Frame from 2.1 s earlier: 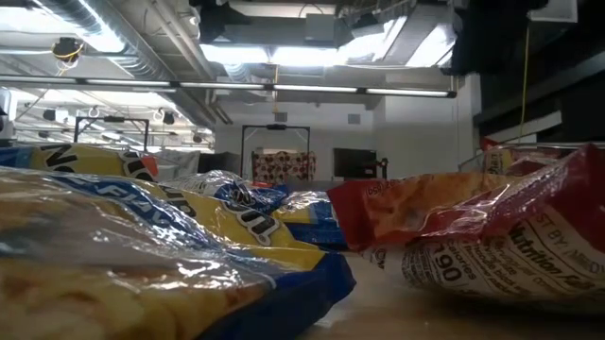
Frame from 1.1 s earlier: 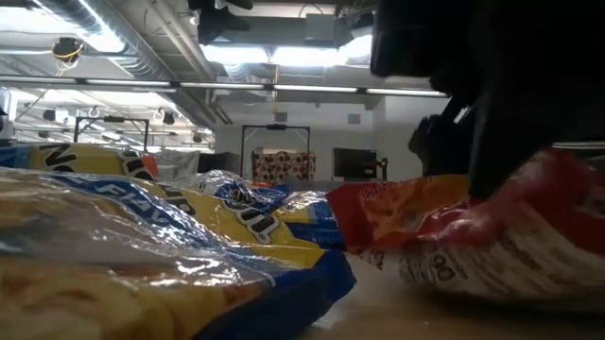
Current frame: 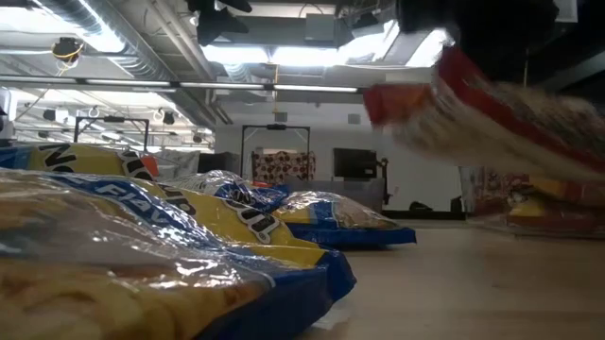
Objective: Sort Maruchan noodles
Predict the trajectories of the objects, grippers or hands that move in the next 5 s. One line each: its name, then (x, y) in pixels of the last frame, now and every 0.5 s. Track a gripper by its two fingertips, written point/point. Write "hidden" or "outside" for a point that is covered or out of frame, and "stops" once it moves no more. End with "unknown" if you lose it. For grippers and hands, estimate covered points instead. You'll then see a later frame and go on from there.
red ramen packet: (501, 121) (525, 103) (535, 117) (532, 152) (533, 163) stops
orange ramen packet: (244, 196) (244, 196) (244, 196) (244, 196) (244, 196) (244, 196) (244, 196) (244, 196) (244, 196) (237, 187) (245, 161)
robot's left gripper: (248, 29)/(250, 10) (249, 30)/(250, 11) (248, 32)/(251, 13) (249, 32)/(251, 14) (248, 33)/(251, 15) (249, 24)/(249, 3) (242, 8)/outside (237, 13)/outside (237, 19)/outside (237, 24)/(237, 1) (237, 25)/(237, 3)
robot's right gripper: (442, 119)/(442, 119) (492, 78)/(492, 78) (530, 105)/(530, 105) (542, 124)/(568, 123) (502, 124)/(524, 126) (501, 107)/(522, 109) (354, 29)/(360, 36) (256, 136)/(275, 153) (246, 206)/(277, 224) (259, 213)/(260, 214) (244, 133)/(244, 133)

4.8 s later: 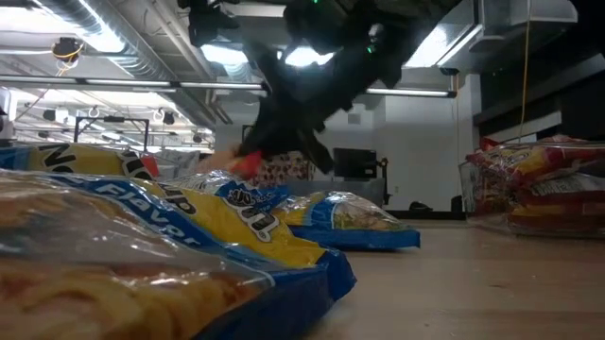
orange ramen packet: (227, 172) (273, 145) (309, 160) (336, 179) (332, 179) (320, 179) (321, 180) (323, 186) (323, 187) (313, 186) (313, 186)
robot's left gripper: (237, 25)/(237, 3) (237, 26)/(237, 3) (237, 39)/(239, 20) (236, 43)/(240, 26) stops
robot's right gripper: (236, 161)/(236, 161) (277, 112)/(277, 112) (315, 119)/(315, 119) (340, 165)/(340, 165) (336, 169)/(336, 169) (319, 167)/(319, 167) (310, 160)/(323, 171) (322, 147)/(333, 148) (322, 177)/(326, 172) (282, 156)/(290, 156) (338, 167)/(350, 161)

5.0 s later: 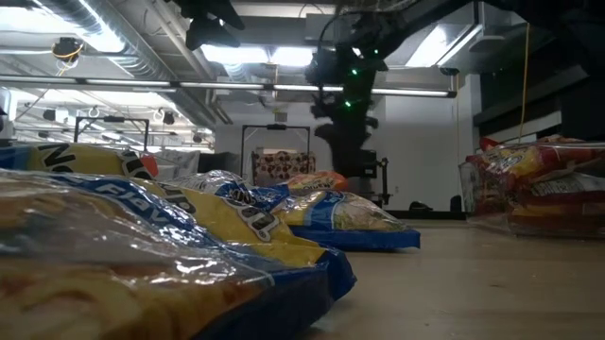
orange ramen packet: (313, 186) (311, 188) (315, 188) (325, 188) (334, 188) (337, 188) (323, 189) stops
robot's left gripper: (239, 45)/(243, 29) (239, 45)/(243, 29) (239, 45)/(243, 29) (238, 46)/(243, 31) (238, 47)/(243, 31) (238, 46)/(243, 31) (237, 48)/(243, 33) (270, 104)/(278, 88) (282, 161)/(294, 154) (284, 180)/(295, 181) (290, 197)/(301, 197)
robot's right gripper: (338, 167)/(350, 161) (330, 186)/(342, 182) (357, 201)/(366, 195) (360, 173)/(370, 172) (330, 175)/(342, 175) (294, 177)/(306, 184) (324, 171)/(335, 173) (349, 126)/(360, 130) (367, 91)/(379, 95) (374, 95)/(384, 98) (375, 95)/(384, 98)

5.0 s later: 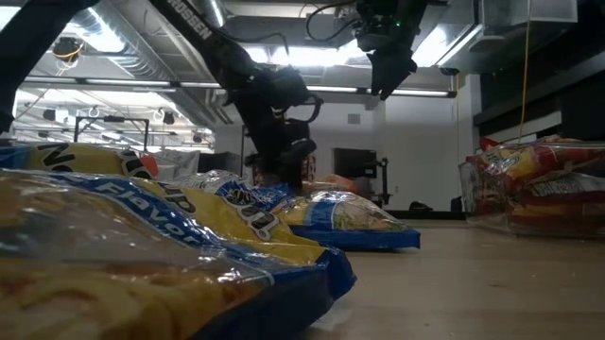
orange ramen packet: (323, 189) (313, 189) (303, 190) (297, 190) (296, 190) (296, 190) (316, 191) (324, 191) stops
robot's left gripper: (290, 197)/(301, 197) (300, 187)/(301, 187) (285, 177)/(285, 177) (277, 183)/(284, 182) (271, 152)/(281, 150) (263, 123)/(275, 117) (252, 148)/(265, 141) (257, 129)/(268, 118) (181, 28)/outside (91, 18)/outside (124, 117)/(86, 85)
robot's right gripper: (375, 95)/(384, 98) (375, 95)/(384, 98) (375, 95)/(383, 98) (366, 94)/(374, 100) (358, 147)/(372, 150) (353, 170)/(367, 172) (365, 181)/(379, 179) (381, 171)/(396, 168) (347, 97)/(355, 115) (361, 75)/(363, 100) (384, 69)/(384, 96)

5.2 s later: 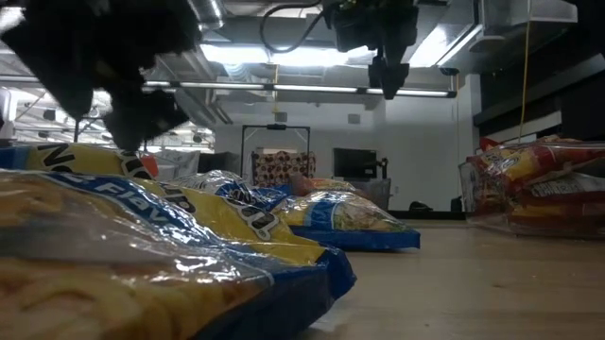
orange ramen packet: (66, 181) (66, 181) (66, 179) (90, 144) (175, 75) (268, 23) stops
blue and yellow noodle packet: (142, 260) (142, 260) (142, 260) (164, 261) stops
blue and yellow noodle packet: (175, 212) (175, 212) (175, 212) (206, 214) (212, 214) stops
robot's left gripper: (129, 154)/(83, 119) (103, 222)/(16, 179) (57, 252)/(4, 228) (91, 168)/(85, 159) (206, 81)/(206, 75) (261, 4)/outside (265, 11)/(265, 6) stops
robot's right gripper: (391, 69)/(390, 96) (399, 69)/(396, 96) (408, 68)/(404, 95) (403, 35)/(397, 67) outside/(354, 9) outside outside/(290, 9) outside/(303, 13) outside/(295, 24) (283, 1)/(289, 41) (280, 14)/(282, 30)

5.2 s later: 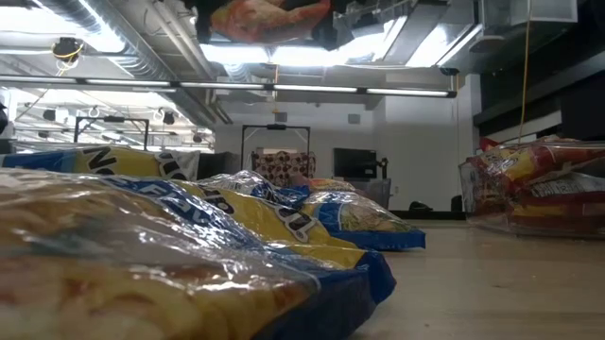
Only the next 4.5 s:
orange ramen packet: (269, 19) (315, 64) (339, 105) (332, 139) (325, 160) (326, 168) (330, 175) (332, 179) stops
robot's left gripper: (258, 7)/outside outside (211, 1)/outside (211, 2)/outside (211, 4)/outside (211, 5)/outside (209, 18)/(213, 2) (210, 15)/outside (199, 46)/(199, 27) (126, 93)/(128, 73)
robot's right gripper: (279, 12)/(280, 20) (306, 47)/(308, 51) (358, 112)/(361, 116) (331, 140)/(334, 145) (326, 150)/(329, 155) (328, 153)/(338, 166) (340, 139)/(350, 148) (333, 159)/(342, 167) (320, 124)/(328, 133) (322, 89)/(329, 100)

